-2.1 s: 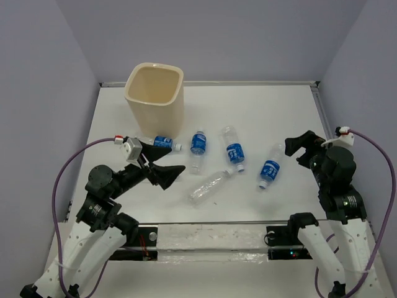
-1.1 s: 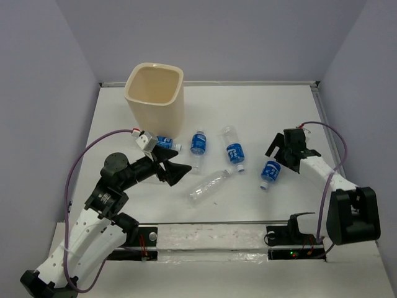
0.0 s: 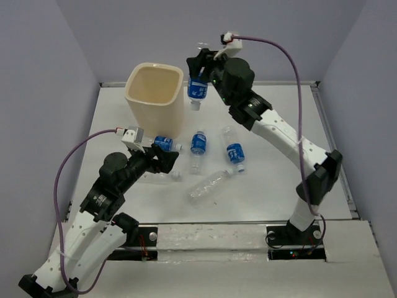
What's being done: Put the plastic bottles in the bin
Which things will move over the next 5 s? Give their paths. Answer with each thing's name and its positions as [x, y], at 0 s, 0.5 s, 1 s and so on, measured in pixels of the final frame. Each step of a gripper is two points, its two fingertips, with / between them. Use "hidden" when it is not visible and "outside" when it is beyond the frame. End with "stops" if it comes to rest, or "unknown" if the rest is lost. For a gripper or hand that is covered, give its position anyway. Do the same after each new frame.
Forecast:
blue-label plastic bottle: [198, 76] [161, 71] [157, 78] hidden hidden hidden hidden hidden hidden hidden hidden
clear plastic bottle: [210, 186] [210, 186] [210, 186] [210, 186] [212, 187] [206, 174] [172, 117] [147, 65] [147, 73] [153, 99] [153, 101]
blue-label plastic bottle: [234, 148] [234, 148] [234, 148] [234, 148] [234, 148] [234, 148] [234, 148] [234, 148] [234, 147] [227, 134] [203, 96]
robot's left gripper: [160, 149]/[178, 153] [167, 164]/[182, 167] [173, 165]/[189, 168] [205, 172]/[223, 184] [210, 176]/[226, 189] [215, 169]/[227, 179] [167, 103]/[185, 104] [132, 47]/[150, 42] [131, 56]/[152, 49] [130, 51]/[152, 44] [155, 126]/[174, 122]
robot's right gripper: [188, 57]/[203, 56] [147, 42]/[162, 38] [145, 64]/[165, 56] [242, 77]/[263, 75] [251, 122]/[271, 121] [242, 135]/[261, 134] [227, 128]/[245, 126] [223, 139]/[240, 136] [223, 138]/[237, 136] [221, 124]/[232, 122] [198, 70]/[210, 66]

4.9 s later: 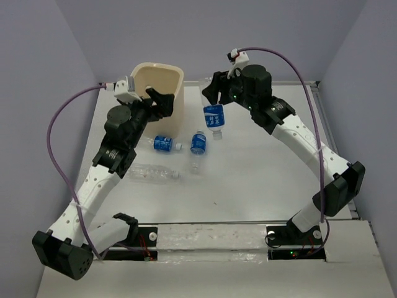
blue-label plastic bottle: [212, 108] [181, 63] [160, 78] [151, 91] [151, 91] hidden [151, 91] stops
blue-label plastic bottle: [198, 151] [198, 151] [198, 151] [198, 151] [192, 125] [176, 58] [148, 63] [163, 86] stops
clear plastic bottle: [153, 172] [153, 172] [153, 172] [153, 172] [153, 172] [153, 172] [153, 172] [153, 172] [155, 170] [170, 158] [152, 90]
robot's left gripper: [152, 99]/[172, 95] [172, 150]/[189, 148] [184, 156]/[202, 155] [192, 149]/[210, 149] [197, 150]/[210, 151] [178, 73]/[197, 71] [142, 69]/[160, 65] [137, 71]/[159, 65] [118, 127]/[139, 117] [117, 151]/[133, 137] [132, 157]/[142, 141]
robot's right gripper: [204, 89]/[217, 86] [177, 38]/[189, 34] [149, 56]/[165, 50] [178, 76]/[197, 66] [221, 123]/[238, 115] [231, 151]/[244, 144] [186, 171]/[199, 158] [153, 182]/[160, 163] [150, 185]/[153, 170] [169, 168]/[175, 153] [147, 94]/[159, 79]

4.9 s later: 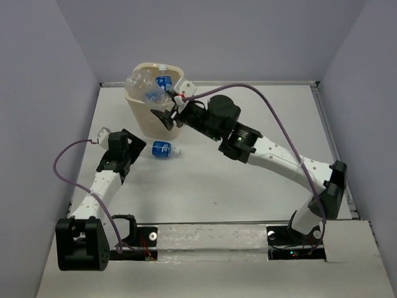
clear plastic bottle: [153, 92] [150, 79] [149, 76] [148, 86] [147, 88] [147, 88] [147, 88] [146, 90] [148, 93] stops
blue-label plastic bottle: [156, 148] [156, 148] [156, 148] [155, 148] [147, 150] [114, 104] [145, 68] [159, 88] [163, 88] stops
robot's left gripper: [130, 158]/[142, 142] [137, 153]/[146, 137] [140, 154]/[147, 138] [141, 149]/[145, 141] [133, 150]/[138, 141] [94, 101]/[102, 91] [122, 55]/[135, 48] [152, 85]/[165, 83] [151, 90]/[172, 85] [142, 64]/[167, 55] [128, 112]/[151, 111]
robot's right gripper: [152, 107]/[164, 90] [143, 58]/[155, 48] [141, 87]/[152, 78] [146, 93]/[160, 82] [152, 86]/[167, 73] [192, 100]/[211, 88] [215, 132]/[231, 122] [218, 143]/[233, 132] [216, 145]/[231, 134] [215, 146]/[230, 135] [247, 148]/[263, 137]

